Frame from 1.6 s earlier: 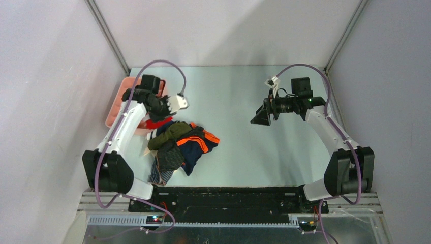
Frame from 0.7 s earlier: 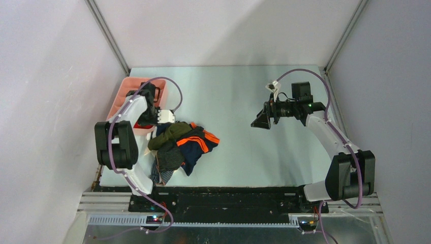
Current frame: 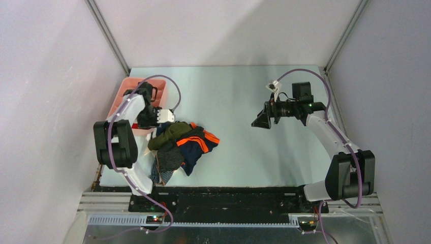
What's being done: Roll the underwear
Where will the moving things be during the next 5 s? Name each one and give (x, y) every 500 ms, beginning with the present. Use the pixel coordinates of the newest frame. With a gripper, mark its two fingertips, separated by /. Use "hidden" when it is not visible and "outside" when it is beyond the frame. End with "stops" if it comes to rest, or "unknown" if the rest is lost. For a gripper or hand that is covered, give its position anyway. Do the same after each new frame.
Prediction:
navy boxer briefs with orange trim: (195, 146) (195, 146) (195, 146) (195, 146) (195, 146) (195, 146) (195, 147) (195, 147) (195, 147) (195, 146) (202, 135)
robot's left gripper: (145, 121)/(144, 129) (139, 117)/(141, 124) (139, 123)/(140, 125) (136, 128)/(137, 129) (126, 116)/(131, 122) (171, 106)/(179, 113) (180, 143)/(183, 145) (182, 122)/(182, 122) (176, 141)/(182, 146) (181, 144)/(181, 144) (198, 114)/(198, 114)
robot's right gripper: (252, 124)/(257, 116) (253, 123)/(258, 116) (253, 123)/(259, 116) (253, 123)/(259, 116) (257, 122)/(266, 115) (262, 112)/(274, 105) (259, 114)/(270, 107) (257, 116)/(268, 108) stops

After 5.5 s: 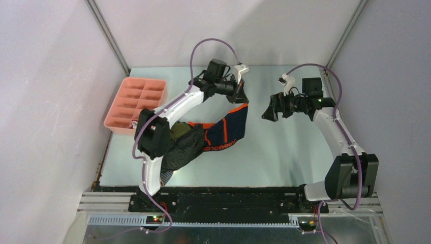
navy boxer briefs with orange trim: (222, 131) (224, 133) (224, 133) (226, 129) (246, 122) (246, 122) (248, 123) (256, 130) (265, 137) stops
robot's left gripper: (248, 101)/(248, 101) (224, 87)/(232, 90) (201, 125)/(207, 129) (177, 136)/(184, 139) (184, 114)/(191, 117) (216, 106)/(220, 107) (205, 110)/(210, 109) (196, 103)/(201, 102) (207, 93)/(212, 92) (250, 92)/(259, 93) (248, 104)/(257, 102)
robot's right gripper: (263, 116)/(274, 110) (262, 126)/(274, 123) (246, 138)/(253, 132) (265, 119)/(265, 119) (267, 100)/(281, 96) (247, 136)/(253, 136) (233, 149)/(240, 143) (237, 148)/(237, 148) (292, 154)/(299, 147) (288, 139)/(300, 146) (287, 159)/(295, 166)

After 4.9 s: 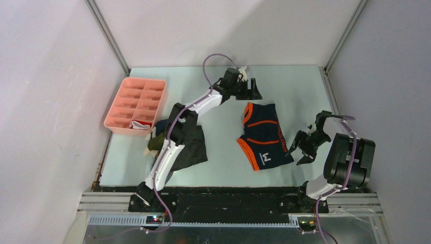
navy boxer briefs with orange trim: (265, 137) (265, 138) (265, 133) (265, 131) (265, 131) (265, 131) (263, 132) (258, 131) (253, 130) stops
robot's left gripper: (250, 98)/(261, 98) (247, 109)/(250, 108) (233, 120)/(233, 120) (235, 103)/(242, 101) (239, 103)/(247, 99) (248, 102)/(251, 100) (249, 103)/(249, 103) (237, 105)/(237, 105) (216, 108)/(223, 106) (217, 118)/(218, 118) (221, 143)/(224, 144)
robot's right gripper: (286, 155)/(296, 163) (287, 164)/(293, 169) (299, 144)/(299, 144) (298, 127)/(305, 131) (299, 123)/(303, 125) (299, 125)/(304, 127) (294, 124)/(303, 129) (287, 123)/(293, 127) (282, 114)/(288, 117) (283, 128)/(285, 129) (286, 135)/(287, 135)

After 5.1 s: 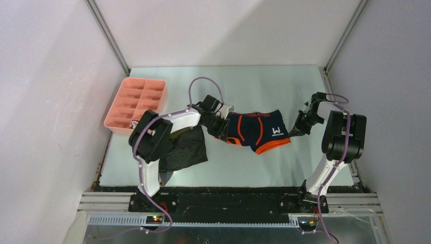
navy boxer briefs with orange trim: (251, 130) (254, 130) (251, 130) (251, 130) (251, 130) (253, 109) (255, 109) (254, 140) stops
robot's left gripper: (223, 139)/(227, 141) (223, 129)/(228, 132) (212, 108)/(222, 107) (220, 109)/(225, 107) (223, 112)/(224, 112) (223, 98)/(223, 98) (218, 92)/(218, 92) (223, 113)/(223, 113) (217, 106)/(225, 106) (216, 116)/(223, 116) (224, 116)/(224, 116)
robot's right gripper: (290, 135)/(290, 135) (290, 110)/(294, 111) (276, 109)/(285, 111) (275, 109)/(282, 110) (277, 111)/(281, 112) (287, 97)/(287, 97) (299, 98)/(299, 98) (293, 118)/(293, 118) (290, 89)/(297, 90) (277, 135)/(279, 136) (279, 129)/(280, 129)

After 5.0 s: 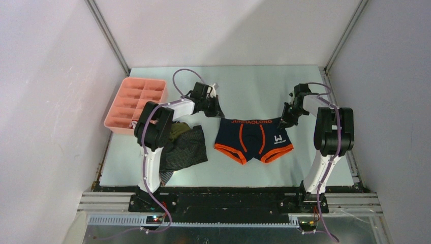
navy boxer briefs with orange trim: (253, 140) (253, 134) (253, 134) (253, 134) (251, 134) (245, 134) (243, 131) (246, 130) stops
robot's left gripper: (224, 116)/(224, 116) (215, 114)/(221, 113) (220, 117)/(220, 117) (220, 118)/(220, 118) (220, 118)/(220, 118) (216, 112)/(216, 112) (225, 93)/(225, 93) (249, 103)/(249, 103) (249, 101)/(249, 101) (252, 102)/(252, 102) (254, 109)/(254, 109)
robot's right gripper: (279, 127)/(280, 127) (267, 110)/(272, 111) (227, 128)/(230, 125) (214, 148)/(215, 143) (216, 147)/(217, 143) (209, 146)/(209, 146) (219, 124)/(219, 124) (245, 133)/(245, 133) (253, 133)/(253, 133) (257, 135)/(257, 135) (260, 138)/(260, 138)

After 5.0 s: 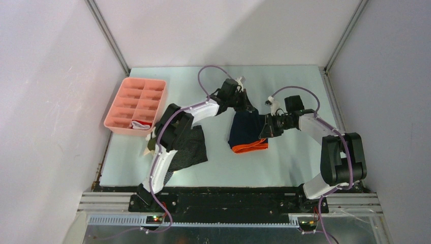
navy boxer briefs with orange trim: (249, 131) (249, 131) (250, 131) (252, 132) (258, 135) (259, 135) (253, 131) (246, 125) stops
robot's left gripper: (254, 109)/(254, 109) (257, 111)/(265, 109) (227, 101)/(236, 100) (218, 125)/(227, 129) (220, 120)/(230, 124) (228, 136)/(235, 139) (230, 139)/(230, 139) (214, 108)/(222, 114) (221, 124)/(226, 135) (220, 126)/(225, 137) (229, 134)/(230, 145)
robot's right gripper: (260, 137)/(260, 137) (265, 140)/(270, 139) (270, 111)/(273, 111) (267, 116)/(267, 116) (285, 129)/(286, 130) (285, 115)/(287, 116) (283, 116)/(284, 116) (270, 128)/(274, 125) (263, 146)/(262, 138) (265, 147)/(263, 141) (264, 142)/(264, 142)

